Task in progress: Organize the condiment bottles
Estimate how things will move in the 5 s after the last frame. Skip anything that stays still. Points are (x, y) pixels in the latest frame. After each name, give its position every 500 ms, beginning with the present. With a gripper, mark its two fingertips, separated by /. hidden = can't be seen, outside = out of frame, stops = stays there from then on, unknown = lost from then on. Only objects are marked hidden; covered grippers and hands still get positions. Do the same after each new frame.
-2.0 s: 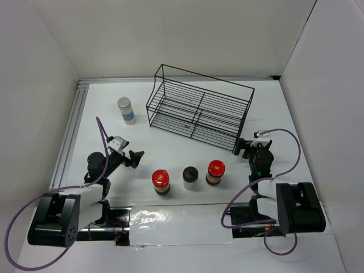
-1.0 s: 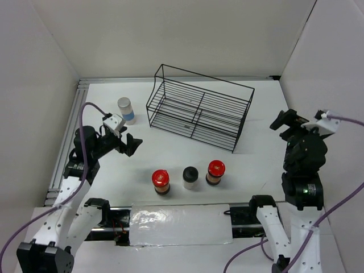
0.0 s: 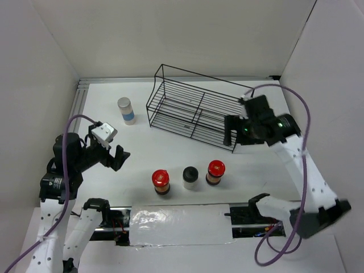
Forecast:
red-lidded sauce jar: (215, 172) (215, 172) (215, 172) (215, 172) (215, 171) (204, 135) (226, 102) (236, 109) stops
robot's right gripper: (223, 143)/(244, 142) (202, 162)/(224, 157) (208, 170)/(229, 167) (206, 169)/(225, 166) (209, 172)/(224, 169) (192, 130)/(209, 125) (218, 95)/(236, 92) (228, 104)/(245, 102) (229, 108)/(245, 107) (226, 105)/(246, 104) (226, 93)/(249, 90)

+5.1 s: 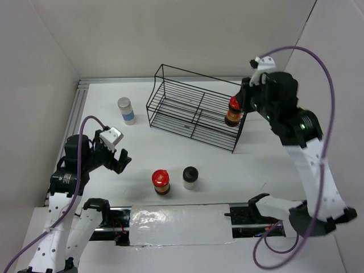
black-capped white bottle: (190, 177) (190, 177) (190, 177) (189, 178) (188, 178) (187, 176) (185, 168) (182, 140) (182, 109) (184, 100) (184, 103)
robot's right gripper: (235, 96)/(239, 95) (191, 169)/(205, 157) (186, 175)/(194, 167) (184, 174)/(192, 168) (186, 174)/(192, 170) (185, 174)/(188, 172) (184, 166)/(186, 164) (176, 132)/(180, 130) (180, 98)/(183, 96) (184, 92)/(187, 90) (183, 92)/(186, 91)

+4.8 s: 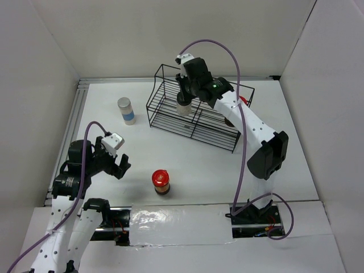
red-lidded sauce jar: (161, 182) (161, 182) (161, 182) (161, 182) (161, 182) (161, 181) (158, 174) (178, 123) (210, 95) (213, 98) (213, 103)
robot's left gripper: (115, 152)/(131, 164) (115, 152)/(130, 164) (115, 152)/(131, 164) (114, 151)/(130, 163) (105, 156)/(122, 165) (103, 166)/(120, 174) (102, 166)/(119, 174) (105, 162)/(122, 171) (108, 158)/(124, 167) stops
robot's right gripper: (182, 94)/(185, 92) (178, 95)/(191, 90) (176, 89)/(196, 81) (171, 153)/(186, 137) (159, 183)/(172, 165) (155, 186)/(166, 171) (153, 181)/(162, 167) (168, 122)/(182, 112) (205, 90)/(222, 84) (206, 95)/(221, 90) (206, 99)/(221, 95)

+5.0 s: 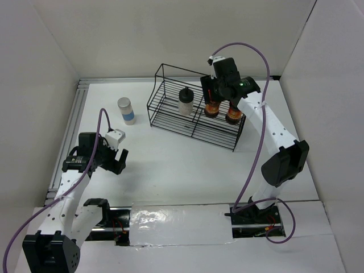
blue-labelled white shaker: (126, 111) (126, 111) (126, 111) (126, 111) (126, 111) (125, 111) (123, 91) (147, 86) (160, 91) (166, 92) (167, 90)
robot's left gripper: (109, 156)/(125, 165) (110, 156)/(126, 165) (114, 125)/(131, 134) (111, 100)/(128, 104) (115, 104)/(131, 108) (118, 104)/(130, 107) (116, 83)/(128, 89) (138, 71)/(149, 81) (157, 83)/(166, 92) (161, 81)/(170, 90) (161, 80)/(173, 92)
robot's right gripper: (206, 99)/(221, 95) (203, 97)/(223, 92) (205, 80)/(227, 73) (213, 68)/(237, 61) (215, 71)/(238, 64) (214, 75)/(237, 69) (223, 80)/(247, 75) (226, 89)/(249, 84) (229, 92)/(252, 88) (231, 94)/(254, 91) (233, 95)/(256, 92)

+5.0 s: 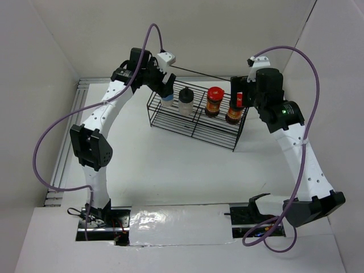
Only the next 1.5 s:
robot's left gripper: (161, 80)/(173, 92) (155, 68)/(169, 82) (91, 105)/(109, 107) (94, 143)/(111, 140)
robot's right gripper: (233, 95)/(256, 92) (262, 97)/(284, 102) (266, 127)/(284, 140) (262, 131)/(278, 144)

